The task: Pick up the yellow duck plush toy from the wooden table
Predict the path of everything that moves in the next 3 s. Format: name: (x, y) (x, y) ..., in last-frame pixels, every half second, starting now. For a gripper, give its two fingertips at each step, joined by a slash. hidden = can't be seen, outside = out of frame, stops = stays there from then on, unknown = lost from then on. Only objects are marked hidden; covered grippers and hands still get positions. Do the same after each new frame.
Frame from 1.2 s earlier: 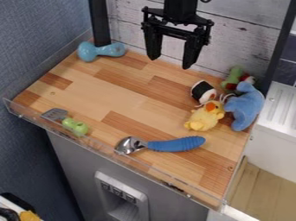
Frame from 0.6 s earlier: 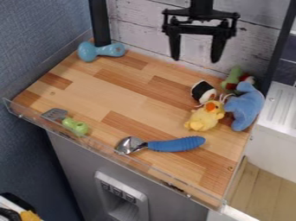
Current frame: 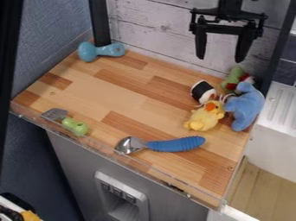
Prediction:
yellow duck plush toy: (205, 117) (205, 117) (206, 117) (207, 116) (208, 115) (208, 108) (212, 85)
sushi roll plush toy: (203, 92) (203, 92) (203, 91) (205, 90) (209, 89) stops
black robot gripper: (200, 59)/(239, 62) (199, 95)/(233, 99) (197, 106)/(230, 109) (203, 108)/(230, 111) (210, 106)/(229, 109) (213, 100)/(229, 104) (219, 82)/(234, 88)

